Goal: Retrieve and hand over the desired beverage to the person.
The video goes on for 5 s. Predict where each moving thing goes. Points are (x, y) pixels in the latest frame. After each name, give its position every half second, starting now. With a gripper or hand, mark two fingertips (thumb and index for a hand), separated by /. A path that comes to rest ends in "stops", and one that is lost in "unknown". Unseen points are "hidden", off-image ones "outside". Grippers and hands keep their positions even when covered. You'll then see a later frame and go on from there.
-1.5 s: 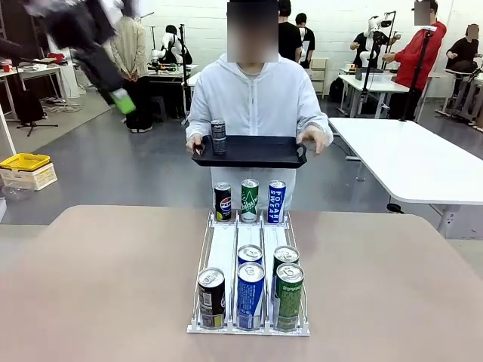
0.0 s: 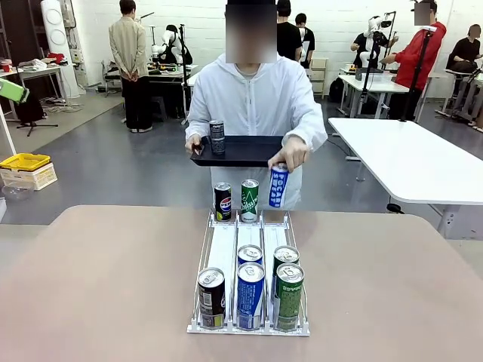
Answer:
blue Pocari Sweat can: (278, 186) (280, 152) (283, 118) (280, 151) (277, 184) (276, 199) stops
human hand on the right: (269, 167)/(291, 170) (271, 131)/(294, 135) (273, 96)/(298, 99) (270, 131)/(294, 134) (268, 164)/(289, 168) (266, 180)/(288, 185) (276, 171)/(292, 179) (296, 148)/(299, 158) (296, 148)/(299, 158) (299, 147)/(300, 158) (305, 147)/(304, 157)
robot's left gripper: (22, 97)/(27, 97) (20, 97)/(25, 97) (20, 98)/(26, 98) (20, 98)/(26, 98) (20, 98)/(26, 98) (20, 98)/(26, 98) (20, 98)/(26, 98) (20, 98)/(26, 98) (103, 141)/(104, 135) (234, 205)/(204, 199) (258, 214)/(221, 204)

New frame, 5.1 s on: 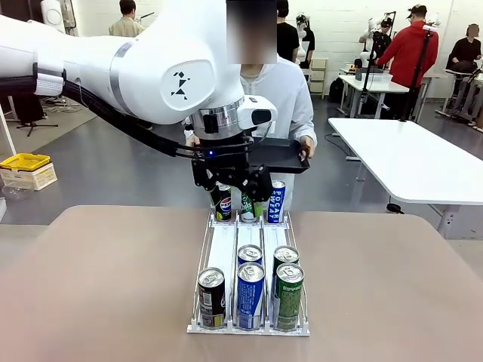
robot's left gripper: (258, 214)/(220, 204) (258, 213)/(220, 203) (275, 228)/(234, 219) (294, 267)/(245, 267) (277, 268)/(230, 266) (268, 260)/(222, 257) (272, 269)/(228, 265) stops

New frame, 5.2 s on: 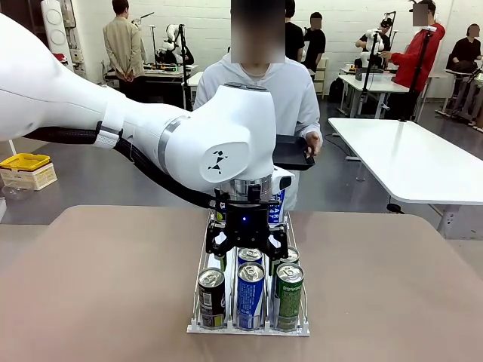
blue Pocari Sweat can: (250, 296) (250, 296) (250, 296) (250, 296) (250, 296) (250, 296) (249, 296) (246, 295) (247, 293) (249, 290) (257, 249)
blue Pocari Sweat can: (249, 277) (249, 277) (249, 277) (249, 277) (249, 277) (249, 277) (249, 277) (248, 277) (249, 277) (249, 277) (250, 293)
robot's left gripper: (271, 272)/(228, 268) (269, 277)/(226, 273) (269, 279)/(226, 273) (269, 279)/(226, 273) (269, 278)/(225, 273) (271, 277)/(228, 271) (263, 280)/(229, 276) (253, 279)/(243, 278) (262, 279)/(235, 275) (263, 278)/(236, 274) (277, 232)/(247, 230)

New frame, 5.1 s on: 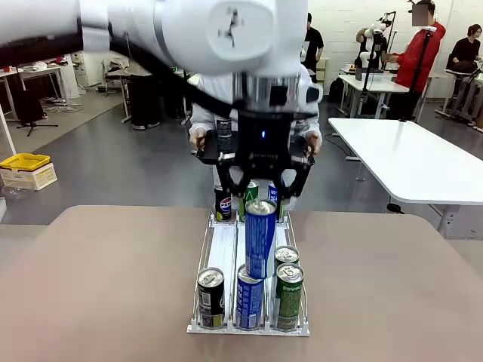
blue Pocari Sweat can: (260, 239) (263, 204) (265, 191) (266, 193) (266, 193) (266, 192) (265, 181) (265, 160) (259, 163) (254, 165) (252, 170)
black serving tray: (255, 149) (254, 146) (251, 146) (248, 174) (246, 183) (245, 186) stops
black Pepsi can: (224, 135) (221, 131) (214, 128) (206, 152) (202, 161) (199, 165) stops
human hand on the left: (203, 137)/(202, 147) (200, 134)/(199, 143) (192, 131)/(191, 143) (177, 154)/(178, 169) (171, 163)/(173, 178) (168, 167)/(171, 182) (169, 166)/(172, 182) (173, 166)/(176, 181) stops
human hand on the right: (312, 143)/(311, 152) (314, 137)/(312, 148) (316, 135)/(315, 146) (322, 160)/(321, 175) (322, 167)/(322, 183) (321, 169)/(321, 186) (323, 170)/(322, 186) (328, 172)/(325, 189) stops
robot's left gripper: (278, 221)/(247, 218) (281, 182)/(248, 180) (284, 165)/(251, 164) (286, 168)/(253, 166) (286, 168)/(253, 166) (286, 168)/(253, 166) (284, 154)/(253, 153) (278, 137)/(252, 138) (271, 140)/(247, 140) (267, 147)/(244, 147) (271, 148)/(237, 148)

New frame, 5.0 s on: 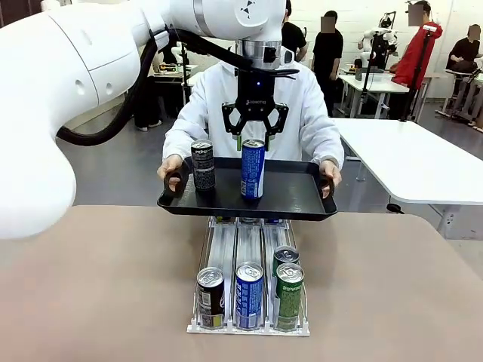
blue Pocari Sweat can: (252, 170) (252, 162) (253, 154) (258, 144) (270, 130) (296, 121) (336, 119) (367, 124) (393, 134) (398, 138) (403, 142)
black serving tray: (248, 189) (248, 181) (249, 172) (254, 162) (266, 147) (290, 136) (329, 134) (361, 138) (386, 146) (392, 150) (399, 154)
black Pepsi can: (203, 166) (205, 159) (206, 151) (214, 142) (229, 130) (259, 123) (309, 125) (354, 132) (395, 145) (401, 148) (407, 152)
human hand on the left: (174, 166)/(177, 181) (176, 160)/(179, 173) (178, 153)/(181, 165) (186, 145)/(189, 156) (202, 135)/(207, 144) (233, 129)/(240, 138) (290, 132)/(297, 142) (349, 143)/(353, 150) (403, 158)/(407, 162) (410, 162)/(414, 167) (416, 166)/(420, 172)
human hand on the right: (329, 172)/(326, 190) (327, 165)/(324, 182) (325, 159)/(322, 173) (323, 149)/(322, 162) (322, 134)/(325, 145) (333, 121)/(337, 132) (348, 115)/(354, 124) (353, 118)/(362, 123) (370, 129)/(375, 134) (374, 132)/(379, 137) (379, 135)/(382, 140)
robot's left gripper: (271, 148)/(237, 148) (274, 145)/(236, 144) (278, 143)/(239, 142) (293, 99)/(242, 96) (266, 72)/(220, 67) (202, 85)/(160, 73) (125, 120)/(80, 99) (119, 158)/(73, 150) (123, 162)/(78, 156) (123, 161)/(77, 155) (99, 153)/(61, 141)

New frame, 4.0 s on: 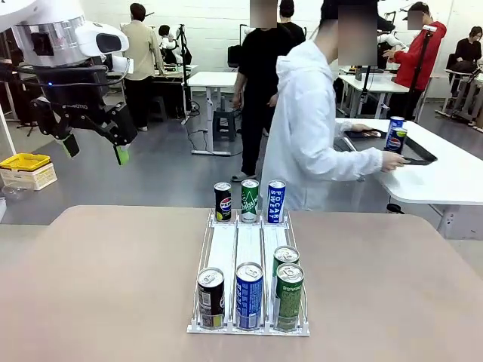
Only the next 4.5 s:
blue Pocari Sweat can: (393, 134) (398, 138) (403, 142) (408, 146) (413, 149) (418, 153) stops
black serving tray: (386, 146) (392, 150) (399, 154) (405, 157) (411, 161) (417, 164) stops
black Pepsi can: (395, 145) (401, 148) (407, 152) (412, 156) (418, 159) (424, 163) stops
human hand on the left: (403, 158)/(407, 162) (410, 162)/(414, 167) (416, 166)/(420, 172) (423, 170)/(427, 177) (430, 174)/(434, 182) (436, 179)/(441, 187) stops
human hand on the right: (370, 129)/(375, 134) (374, 132)/(379, 137) (379, 135)/(382, 140) (383, 138)/(386, 143) (388, 141)/(389, 146) (392, 143)/(393, 149) stops
robot's left gripper: (123, 162)/(78, 156) (123, 161)/(77, 155) (99, 153)/(61, 141) (99, 153)/(61, 141) (84, 150)/(52, 136) (98, 155)/(60, 143) (96, 142)/(63, 130) (21, 93)/(10, 95) outside outside

